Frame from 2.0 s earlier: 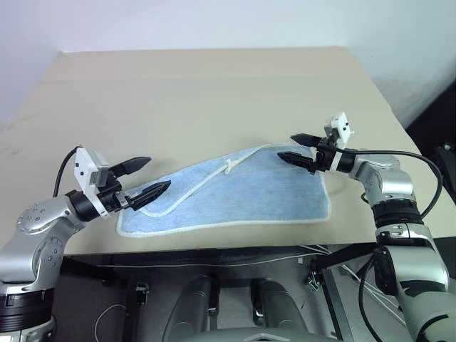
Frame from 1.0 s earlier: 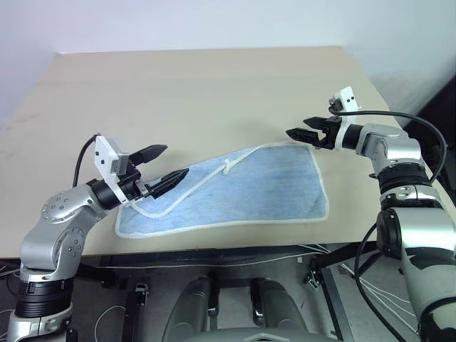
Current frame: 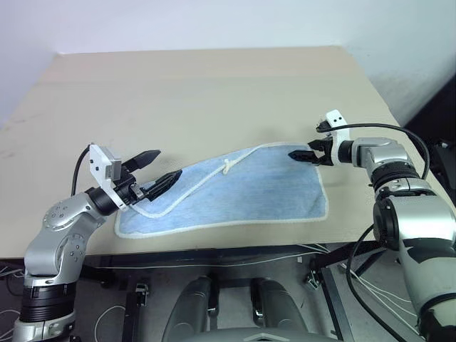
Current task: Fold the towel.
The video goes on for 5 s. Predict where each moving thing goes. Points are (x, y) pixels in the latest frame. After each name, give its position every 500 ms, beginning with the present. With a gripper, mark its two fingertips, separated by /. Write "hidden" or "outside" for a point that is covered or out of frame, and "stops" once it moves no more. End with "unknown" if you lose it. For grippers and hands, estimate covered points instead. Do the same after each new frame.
light blue towel with white trim: (237, 193) (237, 193) (236, 189) (234, 166) (243, 122) (250, 98) (252, 93) (254, 90) (258, 86) (266, 79) (246, 112)
left gripper: (160, 151)/(182, 170) (157, 148)/(180, 165) (156, 147)/(179, 163) (154, 141)/(179, 157) (169, 142)/(194, 161) (180, 152)/(203, 173) (187, 162)/(206, 187) (194, 166)/(209, 190) (192, 171)/(201, 182) (172, 157)/(175, 159) (150, 189)/(158, 199)
right gripper: (308, 144)/(288, 155) (299, 147)/(294, 150) (300, 133)/(297, 135) (296, 77)/(293, 79) (298, 22)/(296, 22) (300, 0)/(297, 0) (304, 0)/(301, 0) (305, 0)/(302, 0) (306, 0)/(303, 0) (304, 0)/(301, 0) (301, 6)/(299, 9)

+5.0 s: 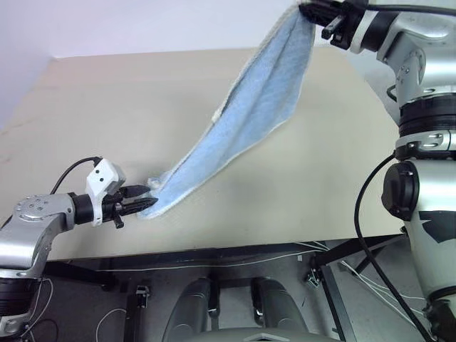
light blue towel with white trim: (246, 112) (245, 121) (246, 122) (247, 121) (248, 122) (241, 121) (208, 107) (195, 83) (205, 91) (202, 141) (210, 180)
left gripper: (150, 189)/(158, 199) (159, 184)/(168, 197) (173, 190)/(178, 205) (178, 181)/(183, 197) (183, 181)/(187, 196) (168, 164)/(171, 167) (95, 69)/(99, 72) (75, 51)/(78, 54) (100, 78)/(102, 81) (96, 140)/(100, 143) (98, 202)/(101, 205)
right gripper: (301, 6)/(299, 9) (300, 15)/(297, 18) (301, 19)/(299, 22) (304, 16)/(301, 19) (304, 20)/(301, 22) (305, 23)/(302, 25) (308, 29)/(305, 31) (311, 40)/(308, 43) (321, 49)/(318, 51) (316, 124)/(313, 126) (326, 172)/(323, 174)

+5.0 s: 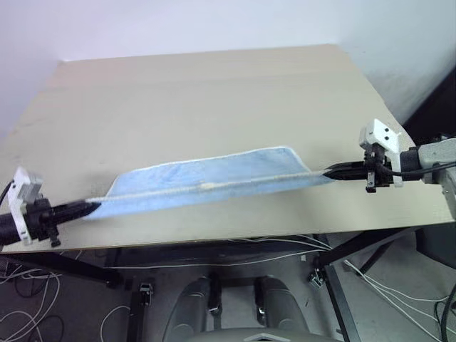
light blue towel with white trim: (210, 180) (202, 179) (194, 178) (194, 178) (195, 180) (195, 180) (195, 180) (195, 180) (201, 179) (207, 179) (226, 180)
left gripper: (98, 202)/(101, 205) (94, 192)/(97, 194) (89, 181)/(93, 183) (95, 179)/(99, 181) (85, 170)/(101, 175) (72, 144)/(96, 153) (162, 165)/(176, 189) (180, 180)/(192, 207) (179, 181)/(191, 207) (177, 182)/(189, 208) (175, 180)/(187, 206)
right gripper: (326, 172)/(323, 174) (307, 157)/(304, 160) (288, 143)/(285, 145) (283, 143)/(280, 145) (283, 136)/(276, 146) (300, 135)/(286, 141) (300, 175)/(292, 164) (298, 183)/(289, 170) (299, 179)/(293, 169) (303, 175)/(299, 171) (322, 183)/(319, 181)

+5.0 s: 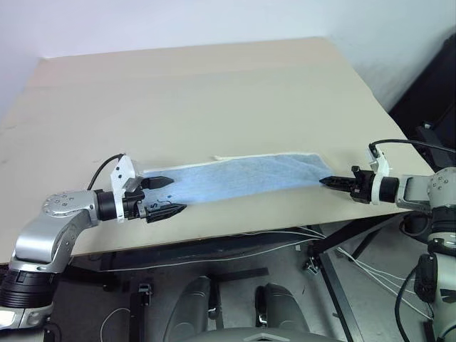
light blue towel with white trim: (226, 180) (219, 178) (202, 179) (197, 182) (197, 182) (197, 183) (197, 183) (197, 183) (193, 185) stops
left gripper: (175, 180)/(187, 206) (174, 180)/(187, 204) (172, 180)/(185, 204) (170, 186)/(183, 210) (172, 184)/(184, 206) (180, 170)/(188, 183) (189, 157)/(192, 160) (221, 168)/(223, 169) (210, 181)/(213, 183) (178, 165)/(186, 171) (112, 181)/(135, 182)
right gripper: (322, 183)/(319, 181) (304, 158)/(301, 156) (247, 175)/(244, 173) (227, 196)/(225, 194) (226, 185)/(223, 184) (228, 172)/(225, 170) (230, 158)/(228, 157) (231, 156)/(229, 155) (230, 168)/(227, 167) (231, 158)/(228, 162) (219, 147)/(212, 170)

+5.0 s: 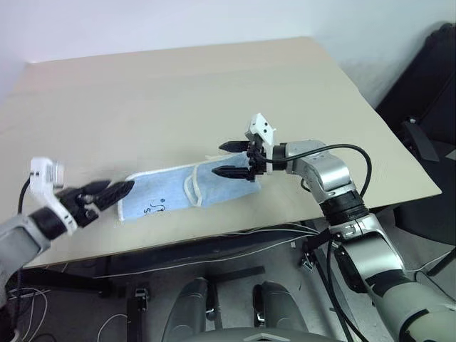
light blue towel with white trim: (192, 185) (192, 185) (192, 185) (192, 185) (194, 184) (205, 180) (212, 175) (225, 177) stops
left gripper: (112, 181)/(135, 182) (128, 216)/(140, 208) (131, 216)/(142, 200) (130, 211)/(140, 195) (133, 203)/(138, 195) (149, 173)/(151, 171) (196, 159)/(198, 157) (231, 167)/(234, 165) (252, 180)/(255, 179) (256, 175)/(267, 170) (250, 152)/(255, 148)
right gripper: (219, 147)/(212, 170) (219, 137)/(212, 162) (223, 136)/(216, 162) (228, 135)/(219, 161) (232, 134)/(223, 159) (237, 131)/(227, 155) (247, 123)/(234, 146) (259, 123)/(244, 144) (264, 126)/(247, 145) (267, 125)/(251, 144) (265, 121)/(252, 135)

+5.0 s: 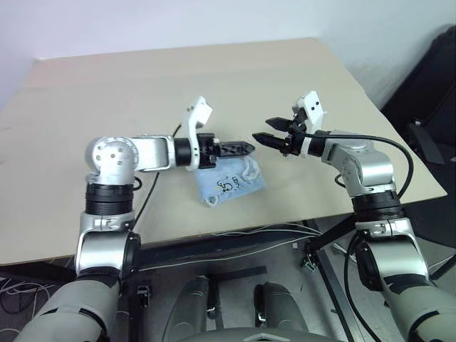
light blue towel with white trim: (229, 177) (228, 177) (227, 177) (229, 179) (228, 179) (225, 179) (221, 180) (217, 181) (216, 180) (215, 179) (262, 100)
left gripper: (250, 152)/(255, 148) (197, 155)/(200, 155) (224, 160)/(226, 162) (230, 174)/(232, 176) (221, 168)/(223, 170) (192, 171)/(194, 172) (173, 173)/(179, 179) (172, 170)/(189, 194) (168, 171)/(185, 197) (163, 175)/(182, 200) (169, 175)/(186, 200)
right gripper: (265, 121)/(252, 135) (243, 133)/(241, 135) (228, 143)/(226, 144) (232, 161)/(230, 162) (240, 156)/(238, 157) (242, 165)/(240, 165) (238, 177)/(234, 173) (232, 184)/(225, 176) (233, 181)/(226, 174) (231, 175)/(228, 173) (275, 100)/(273, 98)

